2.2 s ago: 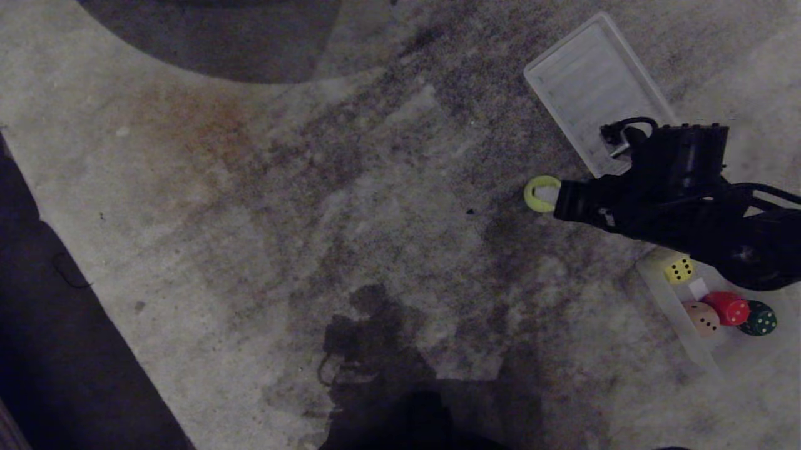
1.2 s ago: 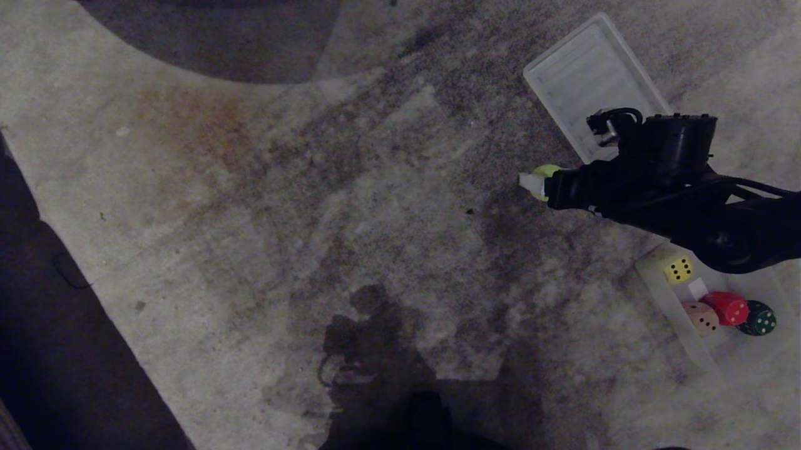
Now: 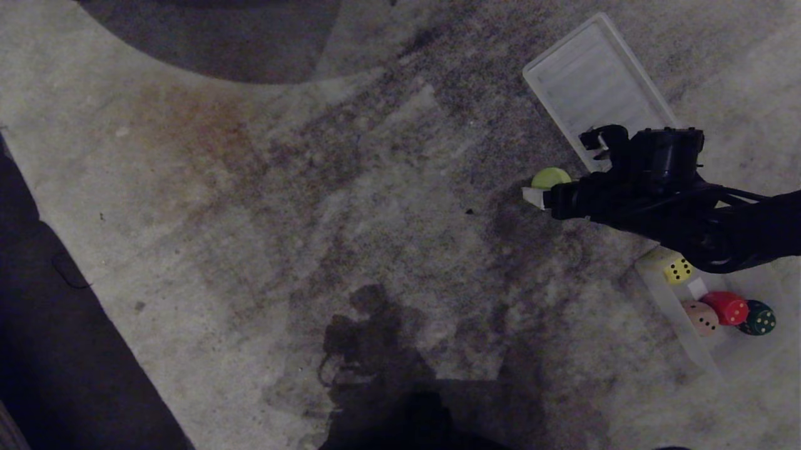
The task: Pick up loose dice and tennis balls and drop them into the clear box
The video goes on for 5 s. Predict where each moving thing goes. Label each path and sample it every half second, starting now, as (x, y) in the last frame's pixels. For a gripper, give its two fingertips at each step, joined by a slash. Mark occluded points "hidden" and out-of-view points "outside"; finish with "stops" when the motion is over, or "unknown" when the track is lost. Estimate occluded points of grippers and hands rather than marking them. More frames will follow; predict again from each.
yellow-green tennis ball: (552, 186) (552, 188) (553, 190) (611, 208) (751, 286) (792, 276) (767, 278) (737, 282) (712, 286) stops
robot's right gripper: (521, 192)/(568, 183) (514, 197)/(554, 189) (523, 194)/(548, 188) (581, 215)/(611, 207) (711, 292)/(753, 288) (761, 281)/outside (765, 272)/outside (754, 275)/outside (763, 292)/outside (763, 365)/(765, 365) outside

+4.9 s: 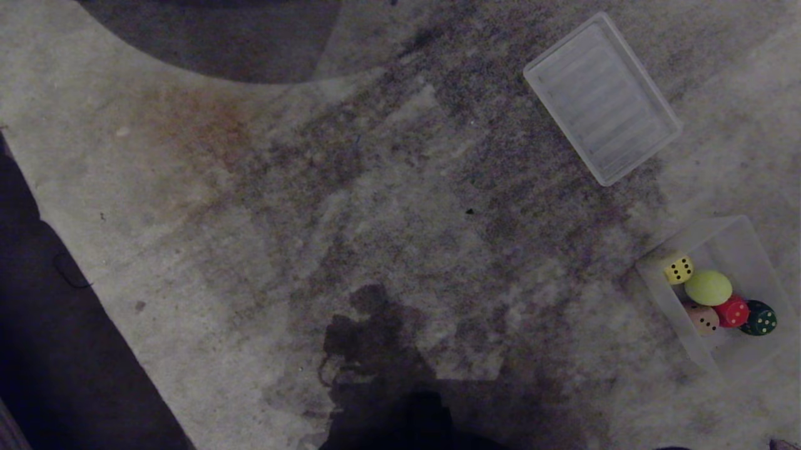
yellow-green tennis ball: (708, 288) (708, 288) (708, 288) (708, 288) (703, 290) (690, 297) (674, 309) (659, 320) (646, 331) (637, 345) (630, 359)
yellow-green tennis ball: hidden hidden hidden hidden hidden hidden hidden hidden hidden (285, 43) (301, 83)
robot's right gripper: (781, 443)/(783, 443) outside outside stops

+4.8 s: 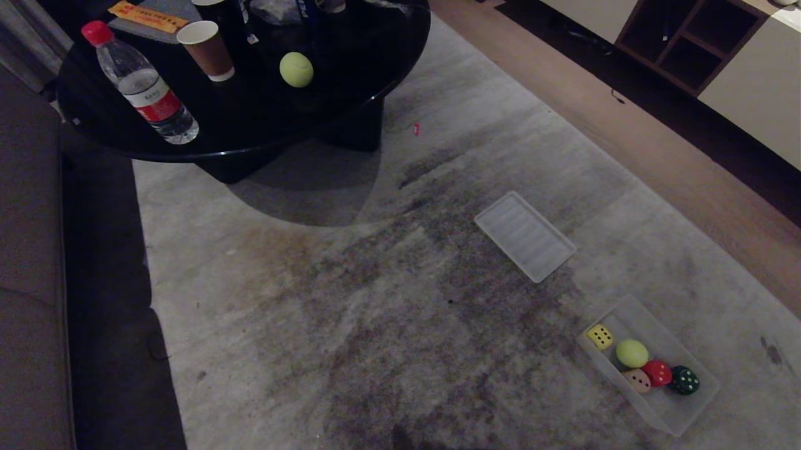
yellow-green tennis ball: (632, 354) (626, 368) (621, 384) (618, 400) (616, 417) (616, 430) (616, 432) (616, 432) hidden hidden hidden
yellow-green tennis ball: (297, 69) (309, 103) (320, 135) (327, 161) (334, 185) (338, 203) (339, 206) (338, 210) (334, 224) (328, 242) (322, 264)

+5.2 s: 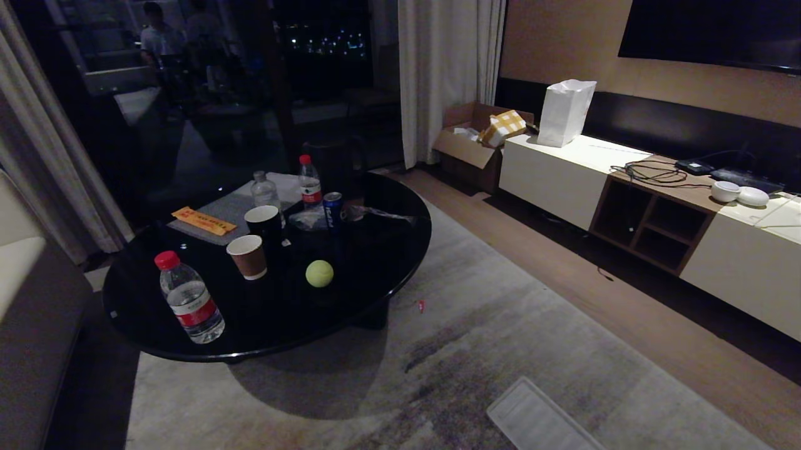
yellow-green tennis ball: (319, 274) (344, 275) (368, 276) (444, 272) (505, 277) (520, 292) (537, 328) (556, 369) (559, 367) (565, 365) (566, 365)

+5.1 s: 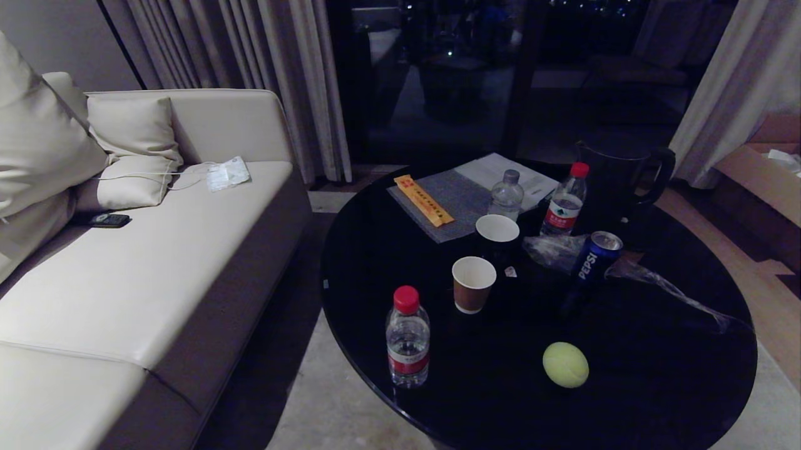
robot's right gripper: outside (663, 330)/(665, 330) (578, 315)/(607, 306) (564, 343)/(603, 331) (551, 354)/(590, 342) (565, 387)/(605, 368) (558, 390)/(597, 367) (549, 387)/(586, 363) (543, 385)/(580, 362) (541, 379)/(579, 354) (543, 380)/(581, 355)

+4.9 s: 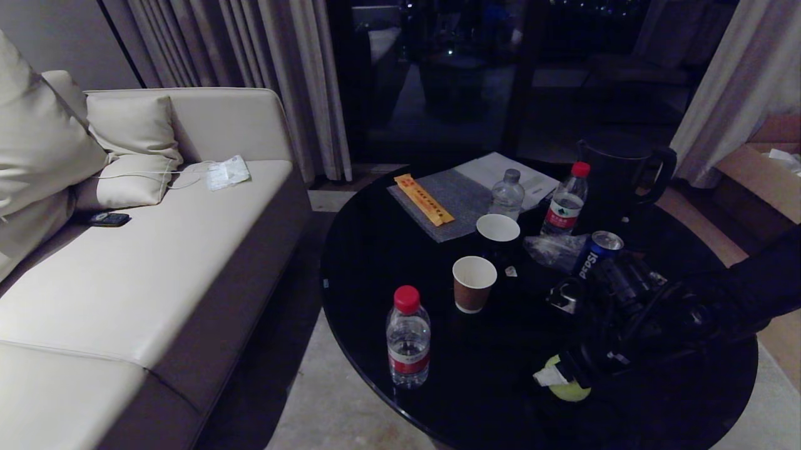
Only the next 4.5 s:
yellow-green tennis ball: (568, 378) (568, 378) (575, 375) (581, 367) (659, 375) hidden hidden hidden hidden hidden
robot's right gripper: (542, 381)/(580, 355) (546, 381)/(584, 355) (556, 385)/(584, 366) (565, 378)/(587, 363) (619, 363)/(647, 348) (720, 428)/(759, 415) outside outside outside outside

